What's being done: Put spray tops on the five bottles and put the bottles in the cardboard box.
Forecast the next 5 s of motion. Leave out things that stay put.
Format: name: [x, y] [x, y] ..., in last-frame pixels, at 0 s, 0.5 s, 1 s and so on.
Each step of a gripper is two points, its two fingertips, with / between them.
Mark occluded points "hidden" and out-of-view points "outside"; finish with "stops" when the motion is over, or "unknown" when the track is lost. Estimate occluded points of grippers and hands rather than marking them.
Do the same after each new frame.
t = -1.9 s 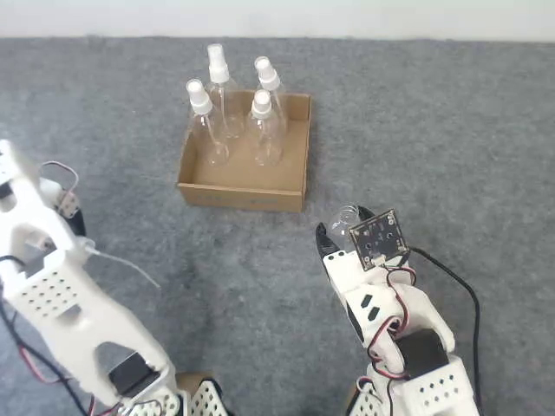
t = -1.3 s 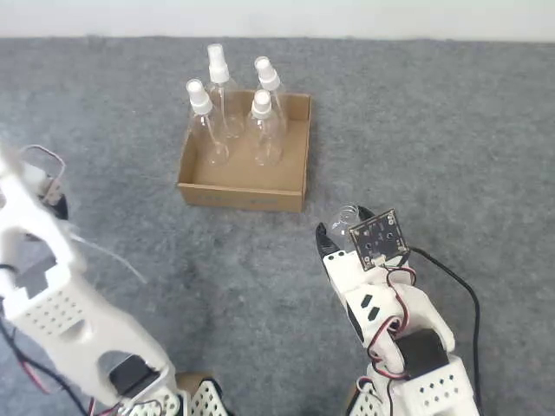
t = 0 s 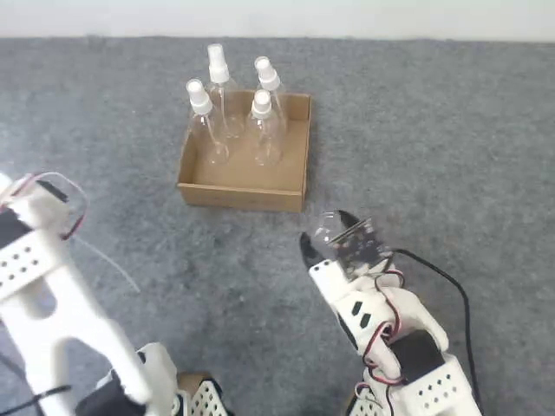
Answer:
clear plastic bottle: [328, 237] [285, 255] [281, 262] [277, 269] stops
white spray top with dip tube: [59, 228] [93, 205] [93, 196] [94, 187] [122, 179] [154, 184] [178, 193] [184, 200] [190, 208] [205, 210] [233, 210]
left gripper: [35, 222]/[48, 208] [65, 195]/[76, 180] [61, 188]/[75, 172] [57, 180]/[74, 165] [87, 171]/[105, 156] [119, 174]/[139, 159] [145, 180]/[167, 167] [152, 187]/[176, 175] [159, 194]/[185, 184] [176, 192]/[203, 185] [210, 187]/[238, 185]
right gripper: [304, 231]/[338, 210] [258, 256]/[284, 223] [255, 265]/[280, 232] [252, 275]/[275, 241] [254, 273]/[277, 240] [255, 273]/[276, 240] [253, 272]/[273, 239] [250, 270]/[269, 238] [246, 267]/[264, 237] stops

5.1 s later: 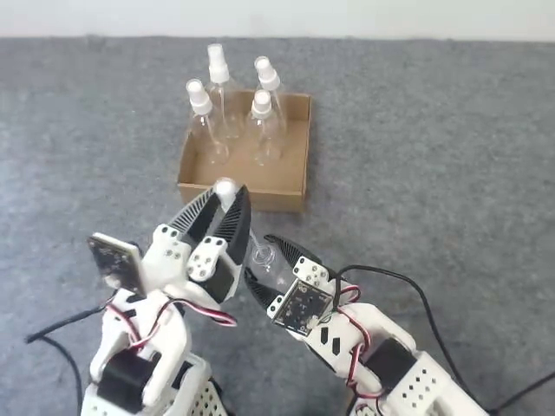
clear plastic bottle: [277, 269] [277, 269] [280, 265] [280, 265] [291, 257] [291, 257] [290, 257] [285, 261] stops
white spray top with dip tube: [238, 211] [252, 222] [256, 227] [261, 238] [264, 224] [262, 226] [261, 225] [256, 231] [259, 232] [264, 234] [264, 234]
left gripper: [217, 185]/[245, 185] [243, 193]/[267, 201] [245, 201]/[276, 211] [245, 211]/[290, 226] [246, 216]/[280, 226] [238, 218]/[280, 236] [206, 209]/[264, 224] [212, 205]/[263, 216] [229, 209]/[267, 220] [238, 211]/[279, 228] [235, 211]/[288, 235]
right gripper: [245, 267]/[264, 237] [246, 267]/[265, 237] [251, 263]/[271, 231] [251, 263]/[271, 231] [258, 253]/[278, 217] [258, 253]/[277, 217] [258, 253]/[277, 217] [254, 257]/[274, 224] stops

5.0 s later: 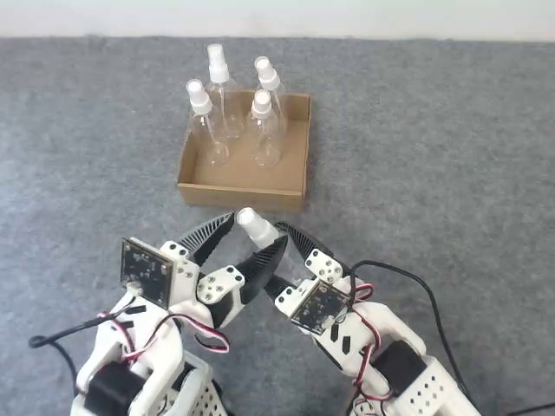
clear plastic bottle: [289, 262] [289, 259] [288, 260] [287, 261] [289, 262] [290, 262] [292, 259] [302, 250] [303, 246] [306, 239] [318, 218]
white spray top with dip tube: [264, 234] [266, 231] [266, 232] [267, 235] [273, 237] [275, 238] [278, 236] [291, 226] [296, 219] [305, 210] [323, 195]
left gripper: [235, 211]/[288, 235] [212, 211]/[268, 228] [184, 199]/[241, 204] [186, 194]/[242, 199] [191, 199]/[248, 208] [169, 200]/[227, 205] [129, 201]/[186, 193] [91, 210]/[145, 190] [99, 213]/[149, 193] [105, 215]/[152, 196] [105, 215]/[152, 197]
right gripper: [254, 257]/[275, 224] [257, 250]/[277, 221] [256, 251]/[276, 222] [256, 252]/[276, 222] [258, 250]/[279, 221] [259, 250]/[280, 221] [262, 247]/[283, 219] [272, 237]/[298, 211] [274, 230]/[306, 206] [278, 220]/[316, 198] [289, 198]/[336, 181]

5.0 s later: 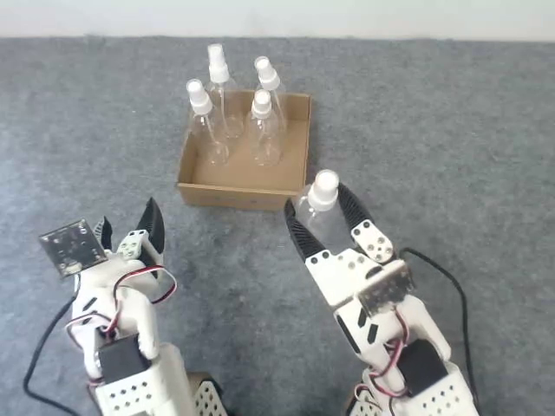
clear plastic bottle: [318, 218] [308, 196] [298, 174] [290, 153] [290, 154] [288, 162] [290, 164] [292, 162] [291, 163] [286, 164] [286, 164]
white spray top with dip tube: [323, 195] [311, 170] [299, 144] [291, 121] [290, 122] [288, 132] [291, 135] [296, 133] [292, 132] [284, 133] [284, 133]
left gripper: [105, 215]/[152, 197] [111, 212]/[158, 195] [118, 209]/[165, 194] [123, 207]/[170, 193] stops
right gripper: [289, 198]/[336, 181] [280, 176]/[325, 159] [271, 153]/[314, 136] [265, 132]/[305, 116] [267, 132]/[303, 118] [266, 141]/[300, 127] [267, 143]/[302, 129] [269, 141]/[307, 125] [266, 145]/[308, 126] [263, 151]/[311, 128] [265, 155]/[314, 131]

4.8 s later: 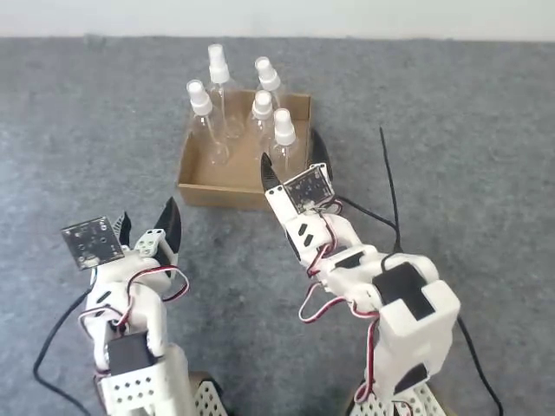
right gripper: [265, 153]/[313, 128] [266, 159]/[315, 136] [266, 165]/[314, 140] [265, 178]/[311, 150] [267, 181]/[306, 157] [274, 176]/[299, 162] [285, 170]/[294, 166] [292, 171]/[301, 166] [298, 172]/[307, 167] [304, 173]/[314, 168] [319, 169]/[329, 164]

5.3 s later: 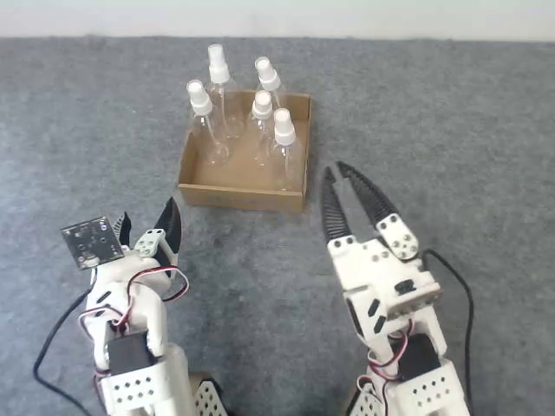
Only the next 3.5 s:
left gripper: [126, 211]/[172, 197] [126, 211]/[172, 197] [126, 211]/[172, 198] [134, 228]/[179, 214] [149, 263]/[197, 246] [147, 263]/[159, 254] [149, 267]/[161, 259] [150, 271]/[163, 263]
right gripper: [328, 166]/[337, 161] [368, 169]/[379, 168] [362, 220]/[371, 218] [363, 254]/[373, 253] [363, 276]/[374, 274] [364, 288]/[375, 285] stops

